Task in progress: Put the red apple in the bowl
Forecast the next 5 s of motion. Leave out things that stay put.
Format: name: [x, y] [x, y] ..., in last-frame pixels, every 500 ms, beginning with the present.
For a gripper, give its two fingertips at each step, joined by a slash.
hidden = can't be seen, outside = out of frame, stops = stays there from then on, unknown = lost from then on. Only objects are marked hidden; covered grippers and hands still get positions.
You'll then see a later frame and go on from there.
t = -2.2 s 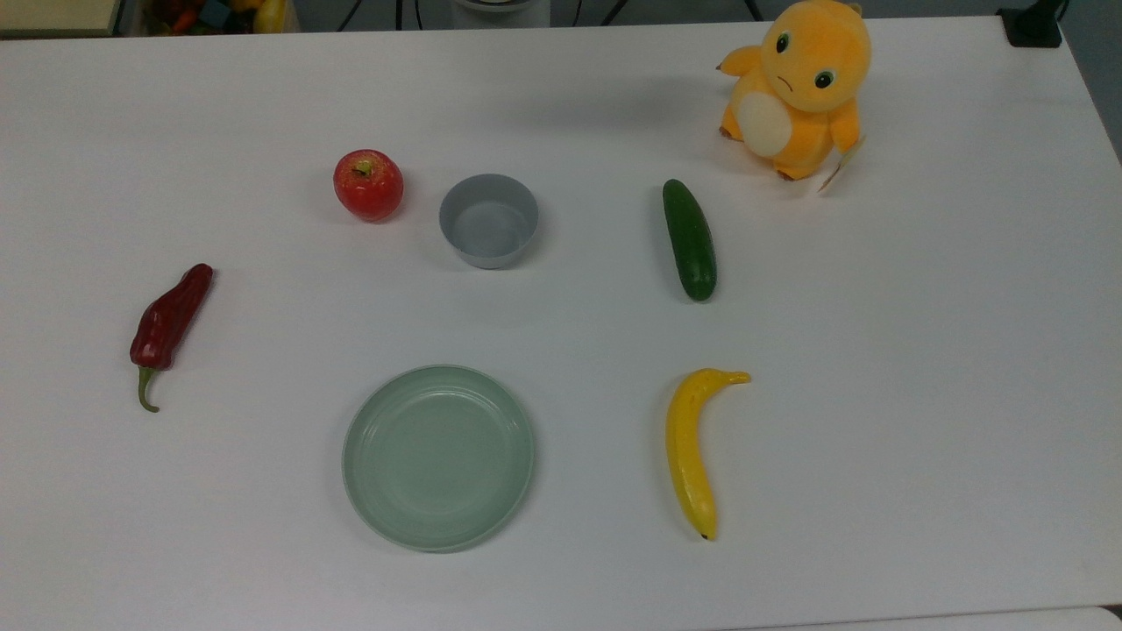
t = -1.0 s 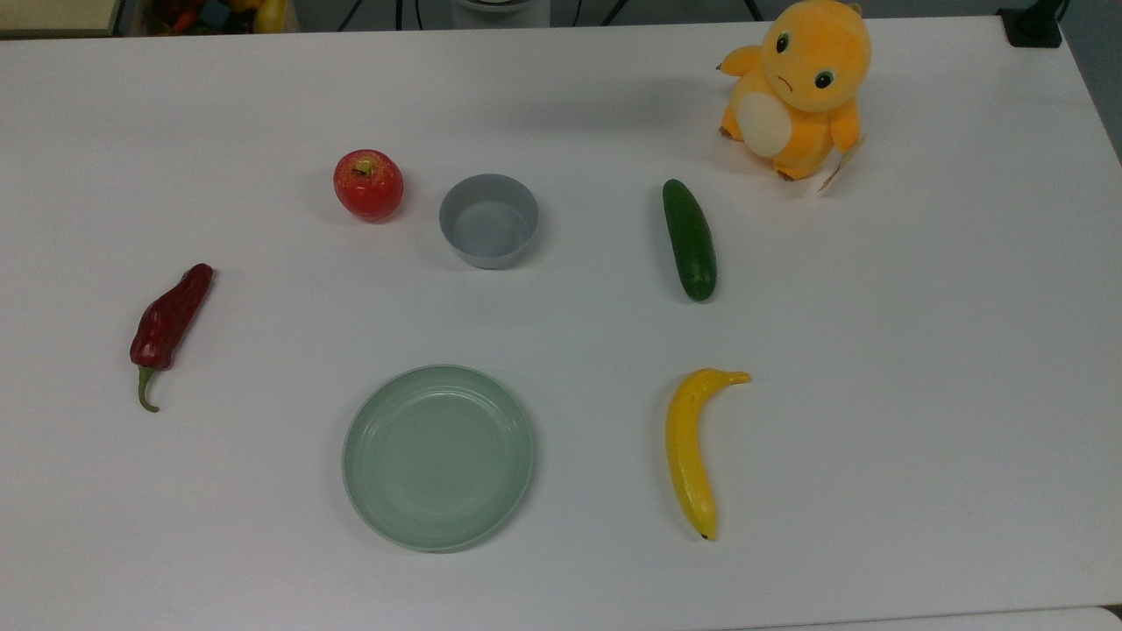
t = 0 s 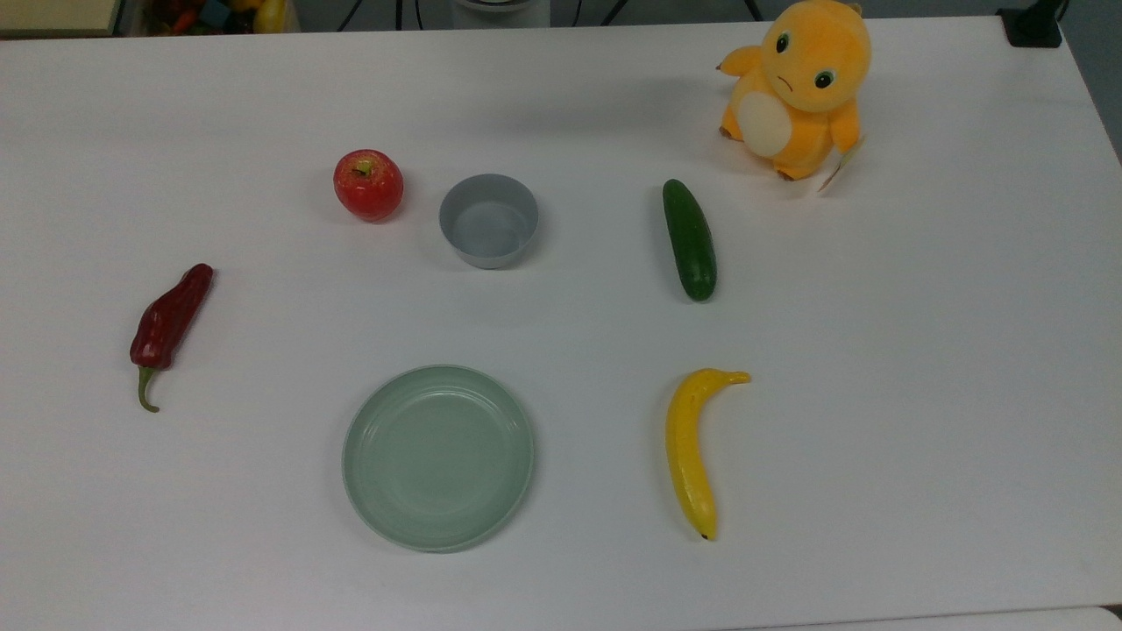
red apple: [368, 184] [368, 184] [368, 184] [368, 184] [368, 184] [368, 184] [368, 184] [370, 184] [373, 182] [370, 162] [352, 106]
gripper: outside [336, 17]/[430, 12] [318, 45]/[406, 41] [310, 63]/[395, 56] [304, 115]/[382, 111] [308, 148]/[384, 146] [321, 162]/[395, 160] [327, 181]/[400, 178] [343, 192]/[403, 187] [339, 172]/[400, 164] [318, 115]/[385, 106]

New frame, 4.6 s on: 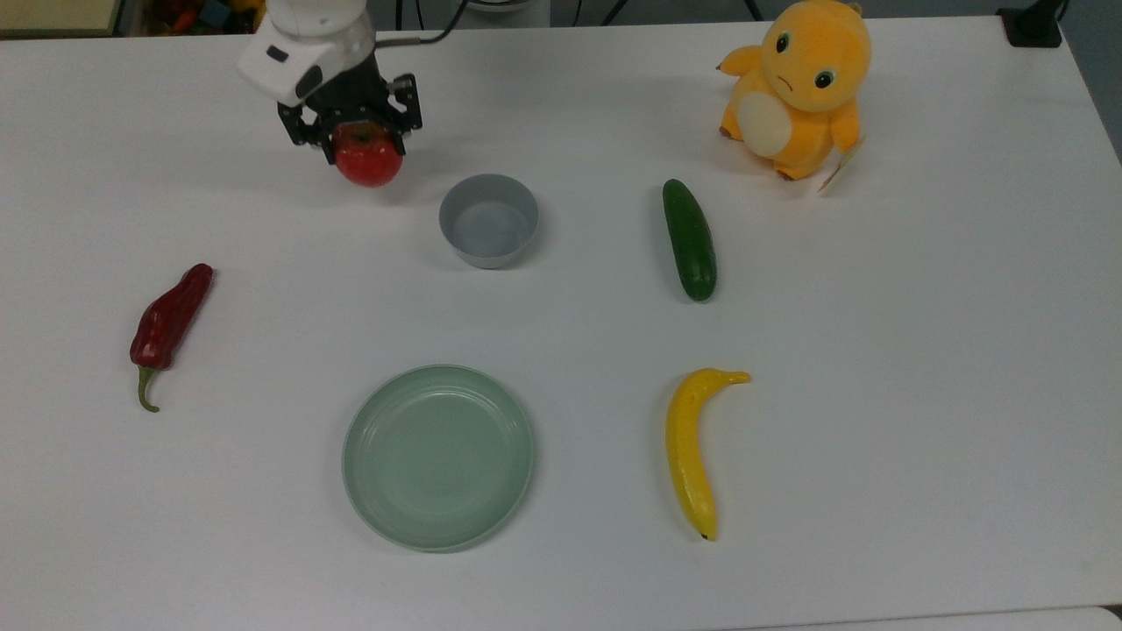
red apple: [366, 151] [347, 93] [355, 59] [388, 48] [443, 85] [480, 158] [485, 212] [486, 221] stops
gripper: [334, 159]/[396, 150] [312, 102]/[381, 92] [305, 53]/[380, 41] [350, 58]/[425, 42] [409, 93]/[481, 78] [446, 168]/[511, 156] [455, 223]/[515, 213] [456, 226]/[516, 216] [448, 220]/[522, 212] [439, 138]/[522, 135] outside

